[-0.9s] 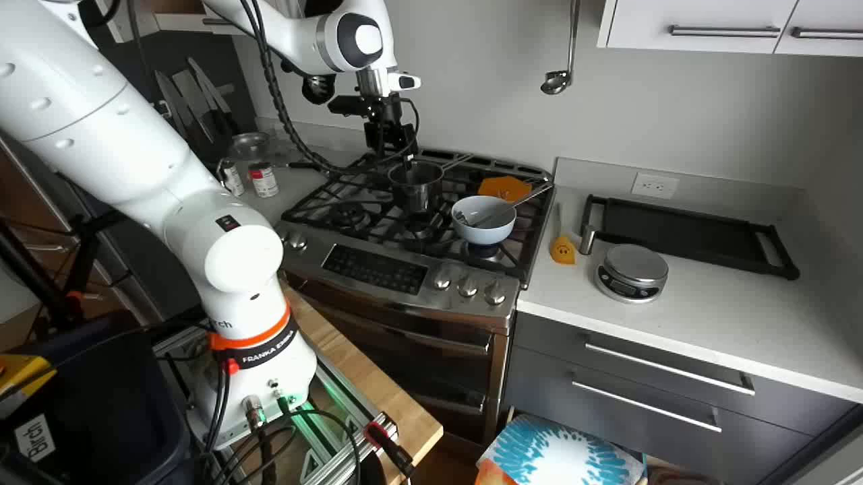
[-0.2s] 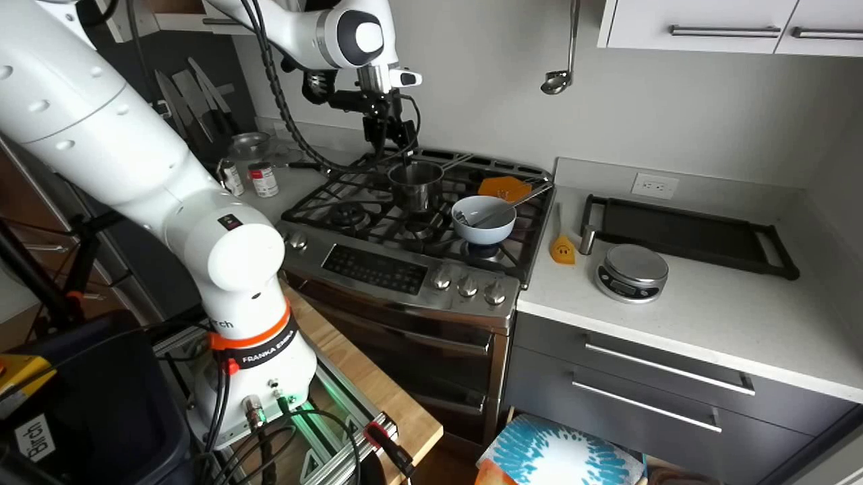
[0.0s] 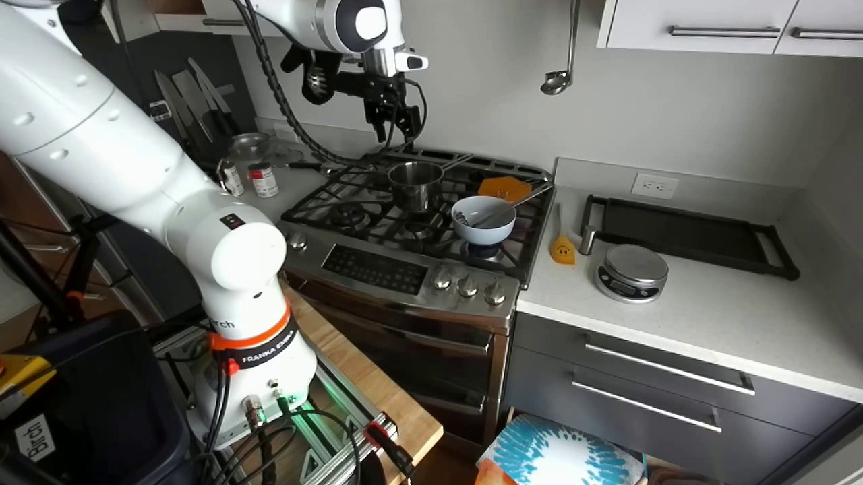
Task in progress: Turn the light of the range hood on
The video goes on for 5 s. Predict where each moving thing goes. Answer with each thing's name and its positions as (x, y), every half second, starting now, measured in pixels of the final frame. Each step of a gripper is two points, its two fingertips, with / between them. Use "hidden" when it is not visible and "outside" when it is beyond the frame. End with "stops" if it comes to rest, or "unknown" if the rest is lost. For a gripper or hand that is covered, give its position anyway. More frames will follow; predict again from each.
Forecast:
gripper: (411, 149)/(385, 141) (406, 87)/(393, 82) (386, 14)/(386, 14) outside outside outside outside outside outside outside outside

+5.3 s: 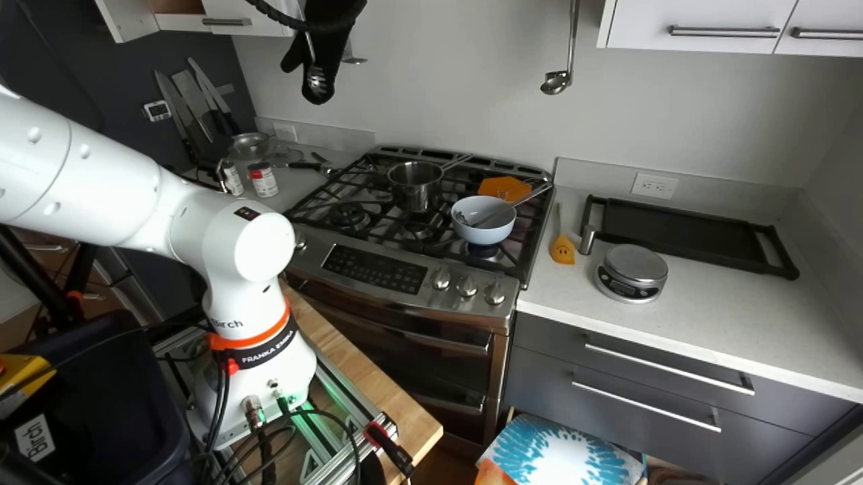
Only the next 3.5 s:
gripper: outside outside outside outside outside outside (405, 9)/(405, 9) (424, 127)/(423, 127)

